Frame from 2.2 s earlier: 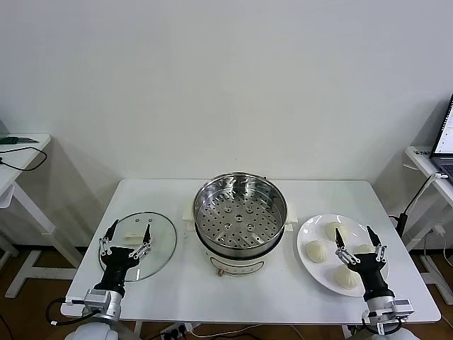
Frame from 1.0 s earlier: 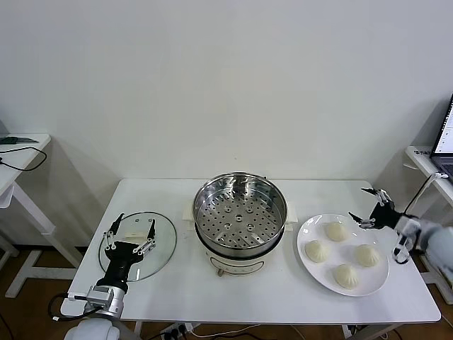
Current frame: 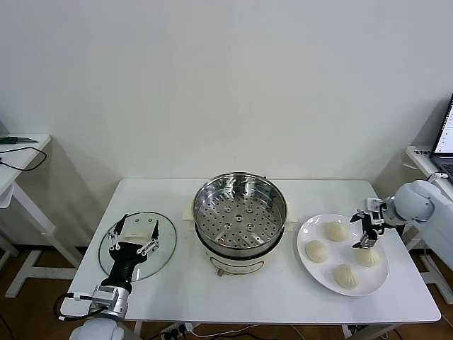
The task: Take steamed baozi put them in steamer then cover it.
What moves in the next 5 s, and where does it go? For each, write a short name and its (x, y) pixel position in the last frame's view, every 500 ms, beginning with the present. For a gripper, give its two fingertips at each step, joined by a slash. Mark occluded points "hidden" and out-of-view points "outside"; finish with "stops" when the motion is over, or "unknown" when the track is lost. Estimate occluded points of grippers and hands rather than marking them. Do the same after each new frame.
white baozi: (336, 231) (336, 231) (336, 231) (335, 227) (333, 217) (312, 198) (277, 174) (264, 182) (250, 190) (241, 196) (241, 197)
robot's left gripper: (125, 216)/(157, 222) (125, 217)/(157, 223) (126, 218)/(158, 224) (126, 218)/(158, 224) (127, 217)/(159, 224) (124, 218)/(157, 225) (118, 219)/(151, 225) (113, 220)/(145, 226) (108, 222)/(141, 228) stops
robot's right gripper: (353, 223)/(355, 248) (345, 223)/(346, 246) (340, 222)/(341, 245) (340, 226)/(341, 243) (339, 215)/(342, 233) (312, 181)/(322, 200) (269, 168)/(288, 179) (245, 180)/(266, 185) (238, 193)/(258, 196) (235, 195)/(257, 199) (241, 181)/(267, 188)

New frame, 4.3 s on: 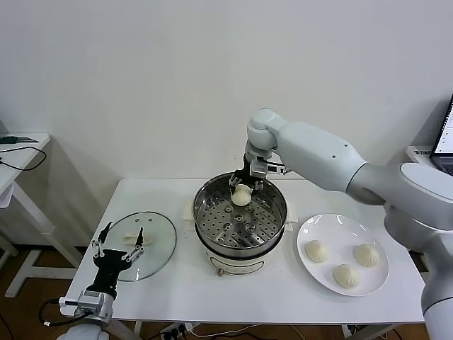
white baozi: (316, 251) (316, 251) (316, 251) (316, 251) (316, 251) (316, 251) (316, 251) (316, 251) (316, 251) (316, 250) (319, 236)
robot's left gripper: (109, 224)/(141, 229) (108, 224)/(140, 230) (111, 224)/(144, 230) (113, 223)/(147, 230) (117, 223)/(151, 230) (118, 222)/(152, 229) (120, 222)/(154, 229) stops
robot's right gripper: (237, 195)/(256, 198) (234, 191)/(259, 196) (273, 169)/(299, 184) (322, 200)/(336, 225) (328, 224)/(336, 250) (325, 236)/(333, 261) (320, 238)/(326, 263) (318, 240)/(324, 264) (317, 241)/(323, 264) (318, 241)/(324, 263) (324, 228)/(330, 250)

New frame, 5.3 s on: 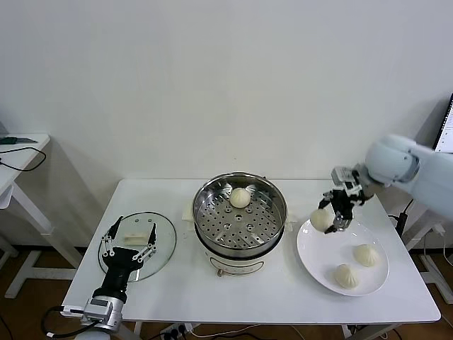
white baozi: (321, 220) (289, 204) (248, 199) (220, 205) (213, 214) (212, 218) stops
robot's left gripper: (120, 218)/(154, 225) (112, 213)/(148, 220) (106, 211)/(142, 217) (99, 212)/(136, 218) (94, 214)/(131, 219) (95, 215)/(132, 220) (99, 216)/(136, 222) (104, 219)/(141, 225) (109, 220)/(144, 227) stops
robot's right gripper: (322, 209)/(329, 232) (296, 189)/(302, 214) (252, 187)/(255, 211) (222, 195)/(224, 217) (218, 203)/(220, 225) (226, 195)/(229, 219) (294, 189)/(298, 216) (341, 224)/(351, 251) (354, 248)/(366, 275) (352, 260)/(363, 288) (348, 264)/(359, 292)

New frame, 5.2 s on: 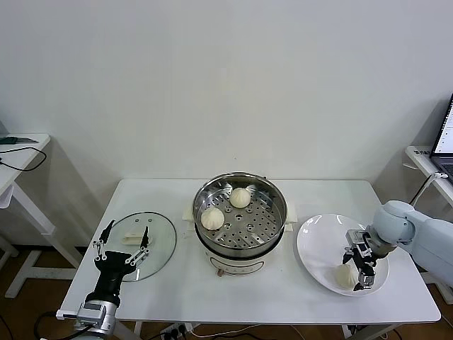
white baozi: (346, 276) (346, 276) (350, 265) (324, 226) (298, 187) (277, 193) (257, 209) (243, 224) (240, 233) (238, 238) (238, 238)
robot's left gripper: (111, 222)/(146, 228) (111, 223)/(146, 229) (110, 221)/(146, 227) (108, 220)/(144, 226) (103, 219)/(139, 225) (100, 219)/(136, 225) (98, 221)/(134, 226) (96, 221)/(131, 226) stops
robot's right gripper: (348, 264)/(358, 291) (347, 266)/(356, 290) (350, 255)/(359, 278) (335, 201)/(346, 224) (297, 169)/(318, 189) (265, 185)/(285, 194) (246, 204)/(267, 209) (236, 222)/(257, 226) (232, 235)/(254, 236) (230, 234)/(258, 237) (253, 204)/(283, 213)

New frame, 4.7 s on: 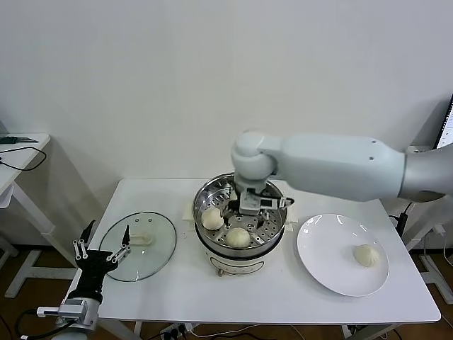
white baozi: (367, 255) (367, 255) (367, 255) (367, 255) (367, 255) (367, 255) (367, 255) (366, 253) (364, 236) (336, 224) (301, 214)
robot's left gripper: (91, 222)/(127, 226) (95, 220)/(131, 225) (101, 221)/(136, 227) (106, 223)/(141, 229) (109, 223)/(144, 229) (110, 224)/(144, 230) (112, 223)/(146, 230) (112, 223)/(146, 229) (115, 221)/(149, 227) (113, 218)/(148, 225) (111, 214)/(146, 221)
robot's right gripper: (232, 226)/(262, 229) (281, 193)/(309, 209) (345, 210)/(364, 234) (369, 233)/(383, 259) (372, 240)/(383, 266) (366, 244)/(377, 270) (364, 246)/(374, 270) (364, 247)/(372, 266) (365, 232)/(372, 251) (337, 207)/(344, 227) (298, 189)/(304, 210)

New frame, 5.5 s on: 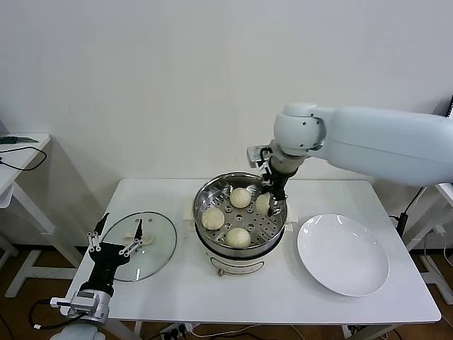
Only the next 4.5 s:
white baozi: (266, 204) (264, 210) (264, 215) stops
robot's left gripper: (106, 214)/(141, 221) (105, 215)/(140, 222) (105, 216)/(140, 222) (106, 217)/(141, 223) (108, 215)/(143, 222) (106, 208)/(142, 214) (106, 206)/(142, 212) (105, 215)/(139, 223) (119, 235)/(137, 250) (125, 239)/(134, 254)
robot's right gripper: (270, 196)/(276, 216) (266, 202)/(271, 220) (266, 206)/(271, 225) (262, 199)/(268, 223) (270, 170)/(271, 196) (288, 124)/(273, 148) (314, 144)/(287, 156) (328, 191)/(298, 194) (344, 201)/(313, 200) (349, 204)/(319, 201)

